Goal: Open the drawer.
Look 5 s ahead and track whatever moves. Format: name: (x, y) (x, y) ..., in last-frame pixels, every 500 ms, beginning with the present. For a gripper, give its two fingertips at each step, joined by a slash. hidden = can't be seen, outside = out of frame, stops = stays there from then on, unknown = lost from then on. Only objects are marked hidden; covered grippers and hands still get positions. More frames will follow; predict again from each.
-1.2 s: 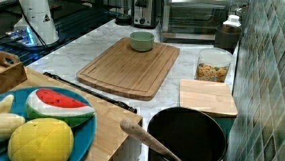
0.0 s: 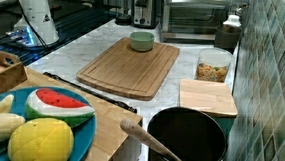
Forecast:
robot gripper: outside outside (120, 32)/(142, 28) (116, 46)/(137, 41) (110, 58)/(131, 52) (104, 67)/(126, 61) (97, 77)/(121, 69) (91, 87)/(116, 79) (85, 96)/(111, 89) (79, 101)/(106, 95) (80, 101)/(106, 96)

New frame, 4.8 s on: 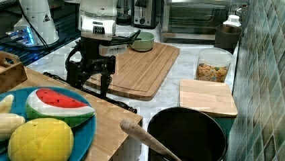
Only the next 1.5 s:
wooden drawer with black handle: (72, 111) (80, 104) (89, 97) (95, 91)
robot gripper: (76, 104)/(102, 99) (87, 96)/(111, 91) (98, 87)/(121, 83) (107, 80)/(128, 77)

